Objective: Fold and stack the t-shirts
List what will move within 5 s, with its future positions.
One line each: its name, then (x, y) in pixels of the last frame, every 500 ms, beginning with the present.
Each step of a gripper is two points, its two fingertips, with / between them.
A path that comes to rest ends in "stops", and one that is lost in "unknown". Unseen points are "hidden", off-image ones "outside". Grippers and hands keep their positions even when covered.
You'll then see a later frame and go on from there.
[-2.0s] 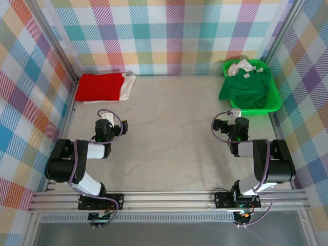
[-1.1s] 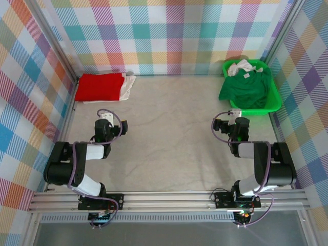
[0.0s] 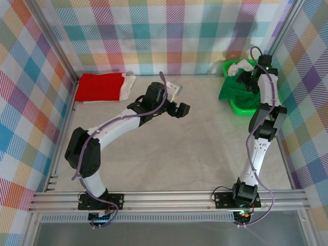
green t-shirt: (247, 89) (245, 90) (247, 80) (206, 87) (178, 107) (173, 111) (173, 111) (170, 113) (167, 115) (163, 117) (166, 116)
robot's left gripper: (175, 98)/(188, 106) (177, 101)/(190, 109) (165, 83)/(180, 93) (134, 87)/(150, 92) (138, 117)/(152, 118) (128, 134)/(140, 132) (129, 136)/(129, 136) (121, 125)/(121, 124) (111, 135)/(111, 135) (107, 136)/(107, 136) (105, 116)/(105, 116)
robot's right gripper: (239, 82)/(249, 89) (241, 88)/(241, 88) (241, 45)/(241, 45) (191, 52)/(191, 52) (175, 90)/(183, 91) (211, 115)/(219, 120) (210, 123)/(217, 129) (211, 126)/(219, 132) (208, 125)/(214, 129) (210, 125)/(210, 125) (219, 108)/(219, 108)

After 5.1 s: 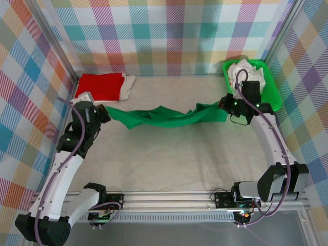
green t-shirt: (167, 116) (162, 117) (147, 122) (145, 128) (154, 135) (162, 142) (166, 145) (166, 145) (163, 138) (150, 130) (154, 121)
robot's left gripper: (101, 107)/(102, 107) (83, 85)/(83, 85) (58, 90)/(58, 90) (72, 49)/(72, 49) (119, 89)/(120, 89) (121, 93)/(121, 93) (119, 96)/(119, 96) (119, 98)/(119, 98) (96, 96)/(96, 96) (64, 64)/(64, 64) (115, 51)/(115, 51)
robot's right gripper: (221, 103)/(221, 103) (227, 97)/(228, 97) (240, 101)/(240, 101) (240, 87)/(240, 87) (214, 103)/(219, 106) (202, 110)/(208, 112) (205, 115)/(210, 117) (207, 114)/(207, 114) (227, 103)/(227, 103) (248, 94)/(248, 94) (223, 72)/(223, 72)

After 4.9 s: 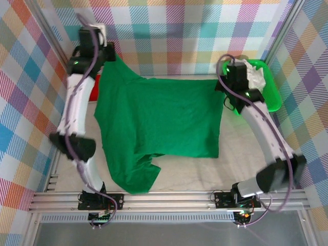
green t-shirt: (152, 122) (166, 116) (166, 116) (166, 116) (166, 116) (166, 116) (166, 117) (166, 117) (166, 117) (167, 118) (169, 120)
robot's left gripper: (106, 47)/(107, 47) (120, 56)/(133, 57) (109, 89)/(124, 87) (124, 145)/(135, 144) (131, 154)/(138, 153) (130, 147)/(130, 146) (127, 143)/(128, 143) (127, 146)/(128, 146) (128, 147)/(130, 147) (127, 153)/(132, 152) (130, 165)/(136, 163)
robot's right gripper: (227, 79)/(227, 79) (208, 57)/(217, 59) (200, 95)/(209, 97) (209, 134)/(218, 138) (215, 138)/(220, 142) (219, 133)/(219, 133) (217, 111)/(219, 113) (218, 127)/(224, 131) (215, 127)/(217, 128) (222, 128)/(222, 128) (222, 155)/(223, 156)

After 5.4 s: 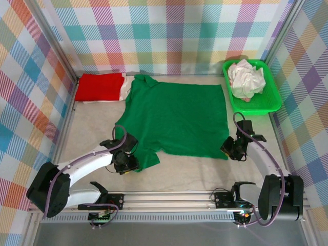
robot's left gripper: (129, 171)/(136, 169) (131, 155)/(131, 155) (123, 156)/(125, 156) (120, 154)/(125, 153) (129, 146)/(132, 145) (119, 173)/(126, 169) (124, 175)/(131, 171) (127, 173)/(128, 173) (128, 162)/(131, 160) (122, 177)/(129, 173) (125, 176)/(126, 175)
robot's right gripper: (223, 150)/(226, 152) (224, 140)/(228, 143) (224, 140)/(228, 143) (218, 139)/(221, 141) (206, 136)/(209, 137) (207, 132)/(211, 134) (207, 131)/(211, 133) (208, 131)/(213, 133) (222, 149)/(227, 154) (218, 148)/(224, 153) (218, 148)/(224, 153)

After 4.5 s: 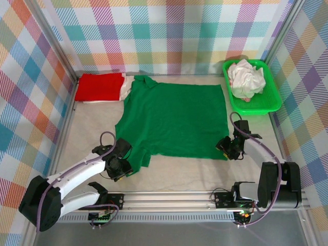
green t-shirt: (170, 122) (170, 122) (170, 122) (170, 122) (171, 122) (170, 123) (170, 120) (171, 116) (171, 114) stops
robot's left gripper: (122, 177)/(129, 173) (125, 176)/(126, 175) (128, 168)/(128, 168) (127, 165)/(127, 165) (125, 159)/(125, 159) (116, 162)/(116, 162) (118, 143)/(118, 143) (125, 120)/(125, 120) (127, 110)/(127, 110) (127, 103)/(127, 103) (120, 98)/(128, 97)
robot's right gripper: (218, 148)/(224, 153) (218, 148)/(224, 153) (221, 151)/(228, 158) (222, 155)/(227, 161) (225, 154)/(225, 154) (226, 153)/(226, 153) (229, 146)/(229, 146) (229, 136)/(229, 136) (229, 131)/(229, 131) (227, 125)/(227, 126) (222, 106)/(228, 110)

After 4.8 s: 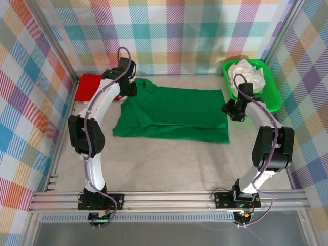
green t-shirt: (171, 113) (171, 113) (170, 117) (169, 122) stops
robot's left gripper: (125, 92)/(130, 93) (116, 123)/(123, 122) (121, 131)/(126, 129) (116, 150)/(121, 147) (126, 132)/(133, 128) (135, 135)/(140, 133) (141, 131)/(141, 131) (137, 137)/(141, 135) (140, 136)/(141, 136) (144, 122)/(144, 122) (152, 112)/(158, 113)
robot's right gripper: (224, 111)/(229, 115) (214, 124)/(219, 127) (204, 134)/(208, 136) (203, 147)/(207, 149) (199, 137)/(203, 139) stops

